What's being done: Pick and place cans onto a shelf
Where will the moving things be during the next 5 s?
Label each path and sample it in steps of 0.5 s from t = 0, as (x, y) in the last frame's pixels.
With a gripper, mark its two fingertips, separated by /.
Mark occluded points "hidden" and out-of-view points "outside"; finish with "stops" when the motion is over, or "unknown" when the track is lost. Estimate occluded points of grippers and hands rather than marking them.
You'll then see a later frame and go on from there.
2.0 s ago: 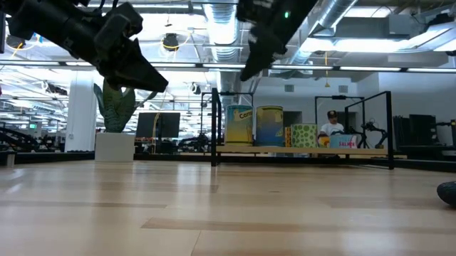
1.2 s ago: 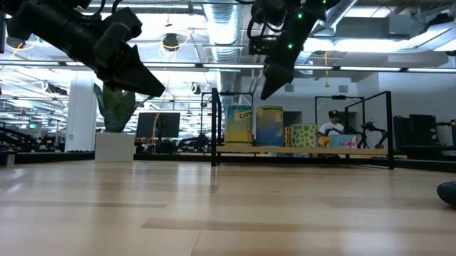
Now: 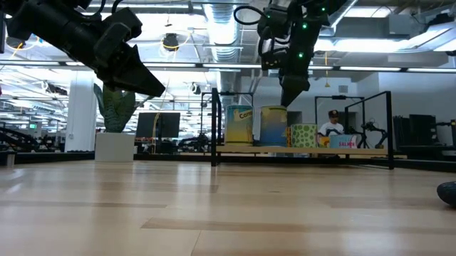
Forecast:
robot's left gripper: (159, 92)/(162, 89) (159, 92)/(162, 89) (159, 92)/(162, 89) (160, 91)/(162, 88) (157, 95)/(158, 94) (156, 97)/(156, 94) (157, 97)/(156, 94) (157, 96)/(157, 94) (174, 60)/(173, 51) (170, 57)/(166, 45) (150, 56)/(147, 48)
robot's right gripper: (278, 110)/(278, 107) (272, 103)/(273, 100) (267, 77)/(271, 77) (246, 55)/(249, 59) (255, 52)/(257, 57) (238, 20)/(237, 29) (213, 20)/(216, 29) (195, 10)/(199, 21) (206, 37)/(211, 44) (204, 39)/(210, 46) (206, 34)/(212, 42)

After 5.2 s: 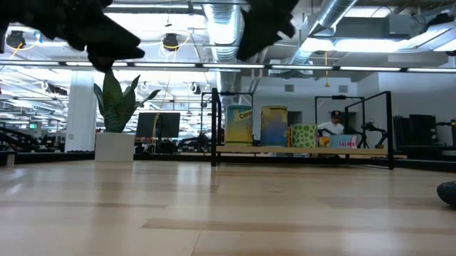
robot's left gripper: (143, 52)/(140, 43) (133, 74)/(129, 64) (127, 75)/(123, 65) (132, 84)/(132, 77) (129, 97)/(130, 90) (129, 98)/(130, 91) (128, 100)/(129, 92) (128, 100)/(129, 92) (128, 100)/(129, 92) (127, 103)/(128, 96) (127, 103)/(128, 96)
robot's right gripper: (229, 59)/(235, 61) (308, 77)/(311, 73) (325, 85)/(327, 84) (304, 103)/(305, 103) (298, 121)/(298, 121) (299, 127)/(299, 127) (303, 129)/(304, 129) (305, 129)/(305, 129) (294, 114)/(294, 114) (291, 111)/(291, 111) (287, 113)/(287, 113)

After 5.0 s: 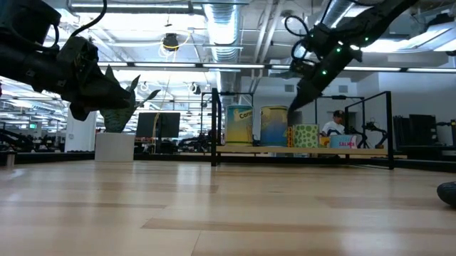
robot's left gripper: (127, 103)/(128, 96) (127, 104)/(128, 97) (127, 104)/(128, 97) (127, 104)/(128, 97) (127, 104)/(128, 97) (126, 105)/(127, 98) (127, 100)/(126, 92) (126, 92)/(124, 83) (126, 92)/(124, 83) (125, 92)/(122, 84) (121, 88)/(116, 80)
robot's right gripper: (287, 113)/(287, 113) (288, 127)/(288, 127) (294, 131)/(294, 131) (295, 131)/(295, 131) (294, 126)/(294, 126) (300, 93)/(301, 93) (326, 77)/(326, 78) (334, 64)/(333, 66) (341, 88)/(340, 89) (344, 95)/(343, 97) (344, 99)/(342, 101)

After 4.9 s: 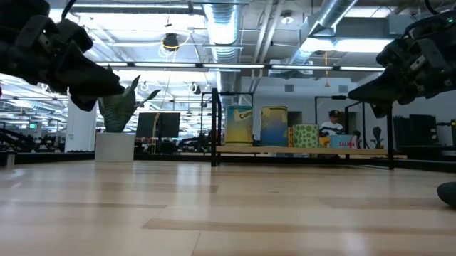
robot's left gripper: (122, 89)/(117, 81) (120, 77)/(114, 69) (124, 71)/(118, 64) (118, 94)/(112, 89) (123, 71)/(120, 65) (122, 63)/(119, 55) stops
robot's right gripper: (343, 99)/(342, 100) (343, 100)/(342, 101) (343, 100)/(342, 101) (343, 100)/(342, 101) (343, 100)/(342, 101) (343, 100)/(342, 101) (344, 86)/(343, 88) (363, 61)/(360, 63) (365, 58)/(362, 60) stops

